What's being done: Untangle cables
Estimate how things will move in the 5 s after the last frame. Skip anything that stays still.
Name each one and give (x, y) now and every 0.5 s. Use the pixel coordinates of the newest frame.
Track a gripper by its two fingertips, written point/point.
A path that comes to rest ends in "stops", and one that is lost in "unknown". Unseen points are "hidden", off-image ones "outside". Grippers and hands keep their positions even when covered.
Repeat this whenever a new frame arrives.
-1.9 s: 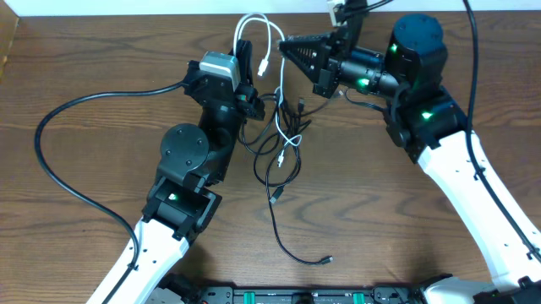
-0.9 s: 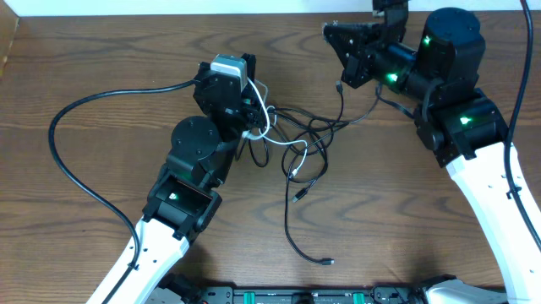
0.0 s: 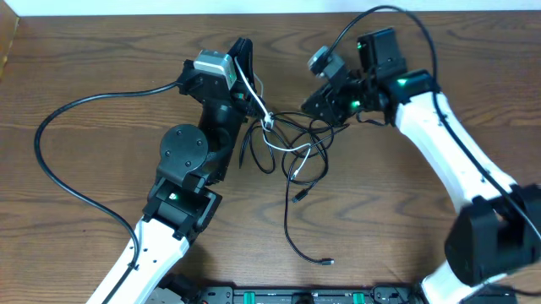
white cable: (270, 122) (270, 122) (270, 122) (272, 122) (271, 117) (271, 116) (273, 113) (275, 111) (275, 102) (276, 102) (277, 117)
robot's right gripper: (302, 111)/(308, 104) (293, 151)/(300, 129) (289, 150)/(291, 140) (291, 146)/(291, 146) (277, 130)/(277, 130) (270, 117)/(270, 117) (267, 121)/(267, 121) (288, 108)/(288, 108) (293, 87)/(293, 87) (293, 84)/(293, 84) (308, 126)/(308, 126)

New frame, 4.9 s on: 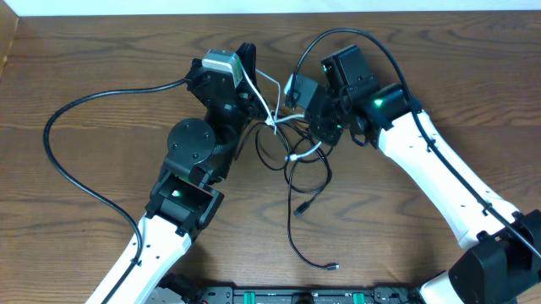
white cable: (277, 116) (277, 124) (276, 131) (276, 139) (270, 135) (264, 135) (257, 135) stops
long black cable: (306, 174) (304, 177) (301, 181) (299, 184) (304, 183) stops
thin black cable: (288, 138) (288, 142) (287, 147) (287, 152) (287, 155) (284, 155) stops
robot's right gripper: (307, 119)/(307, 119) (291, 145)/(291, 145) (302, 158)/(302, 158) (287, 166)/(287, 166) (272, 154)/(272, 154) (252, 167)/(252, 167) (248, 165)/(248, 165) (264, 178)/(264, 178) (276, 202)/(276, 202) (270, 170)/(270, 170) (261, 130)/(272, 120)

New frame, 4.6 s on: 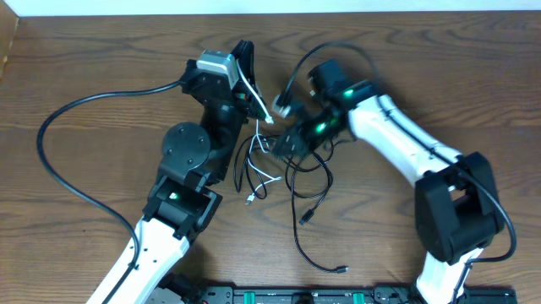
white cable: (259, 135) (257, 137) (255, 138) (267, 132) (287, 117) (306, 96) (310, 102) (313, 104) (317, 106) (324, 107) (307, 114)
long black cable: (306, 182) (306, 182) (306, 182) (309, 179) (315, 175) (322, 170) (319, 169) (318, 169) (316, 168) (308, 166) (294, 165)
thin black cable: (279, 154) (281, 154) (282, 153) (290, 148) (306, 138) (325, 126) (330, 126) (329, 124) (326, 121) (319, 120) (299, 117)
robot's left gripper: (246, 43)/(248, 43) (251, 39)/(253, 40) (259, 41)/(261, 41) (264, 54)/(266, 55) (271, 77)/(273, 78) (288, 98)/(289, 99) (304, 118)/(308, 120) (290, 127)/(298, 131) (283, 116)/(304, 128) (285, 108)/(287, 109) (235, 90)/(236, 90)
robot's right gripper: (274, 150)/(274, 150) (254, 132)/(264, 121) (235, 131)/(239, 123) (275, 99)/(275, 99) (310, 90)/(310, 90) (307, 69)/(307, 69) (309, 67)/(309, 67) (307, 65)/(307, 65) (301, 68)/(301, 68) (299, 79)/(299, 79) (331, 92)/(331, 92)

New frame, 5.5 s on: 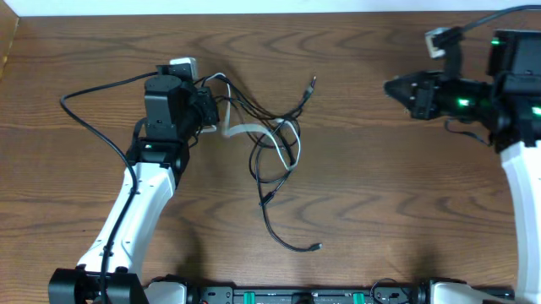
white cable: (256, 128) (262, 134) (267, 139) (268, 139) (270, 132) (290, 104) (328, 100) (345, 90) (365, 76) (383, 60) (398, 62)
long black cable: (274, 165) (274, 167) (275, 168) (275, 168) (275, 169) (277, 168) (290, 159) (305, 162) (318, 165) (325, 176) (326, 179)
thin black cable: (259, 108) (269, 111) (277, 113) (277, 115) (277, 117) (279, 121) (287, 127) (301, 126) (315, 126) (330, 130) (332, 131)
robot's left gripper: (207, 89)/(208, 89) (241, 79)/(242, 79) (270, 80)/(270, 81) (271, 82)/(271, 82) (268, 82)/(268, 84) (243, 79)/(244, 83) (242, 83)/(245, 89) (258, 95)/(263, 101) (268, 99)/(275, 104) stops
robot's right gripper: (387, 86)/(387, 86) (372, 97)/(388, 86) (320, 112)/(333, 84) (286, 100)/(290, 85) (284, 90)/(284, 90) (350, 58)/(350, 58) (385, 51)/(385, 51) (403, 39)/(403, 39) (426, 6)/(426, 6) outside outside

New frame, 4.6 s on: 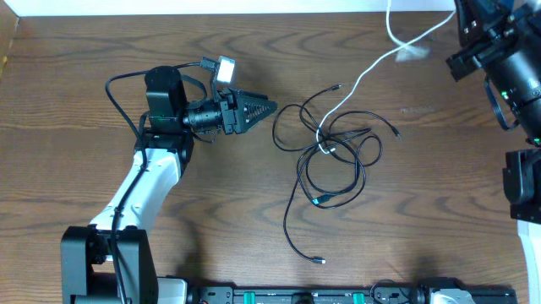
white cable: (386, 57) (402, 63) (454, 92) (473, 129) (456, 139) (453, 138) (449, 136) (448, 136) (437, 139) (458, 129) (488, 115)
long black cable: (326, 179) (325, 179) (334, 180) (347, 178) (347, 178) (347, 178) (347, 178) (347, 178) (347, 178) (351, 174) (356, 168)
thin black cable: (333, 131) (332, 131) (344, 132) (370, 132) (370, 132) (370, 132) (370, 132) (370, 132) (370, 132) (379, 129) (391, 125)
robot's right gripper: outside outside outside outside outside (480, 79)/(519, 85) (436, 111)/(466, 103) (430, 124)/(450, 113) (440, 117)/(440, 117) (483, 75)/(483, 75) outside

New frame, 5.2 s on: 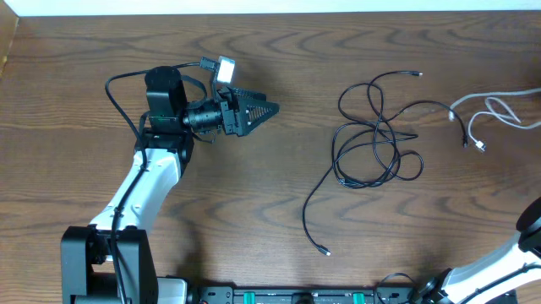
white cable: (500, 109) (520, 141) (534, 160) (539, 164) (539, 168) (539, 169) hidden hidden hidden hidden hidden
long black cable: (358, 166) (358, 167) (362, 168) (369, 168) stops
thin black cable: (396, 123) (401, 126) (412, 130) (426, 136) (421, 137) stops
robot's left gripper: (265, 98)/(277, 106) (265, 98)/(277, 106) (265, 98)/(277, 106) (265, 98)/(277, 106) (265, 98)/(277, 106) (265, 98)/(277, 106) (265, 98)/(277, 106) (265, 98)/(277, 106) (251, 95)/(266, 98) (238, 103)/(258, 96) (237, 103)/(258, 96)
robot's right gripper: outside outside outside outside outside outside (451, 85)/(483, 97) (397, 118)/(426, 133) (409, 131)/(438, 150) (406, 139)/(434, 158) (400, 154)/(400, 154)

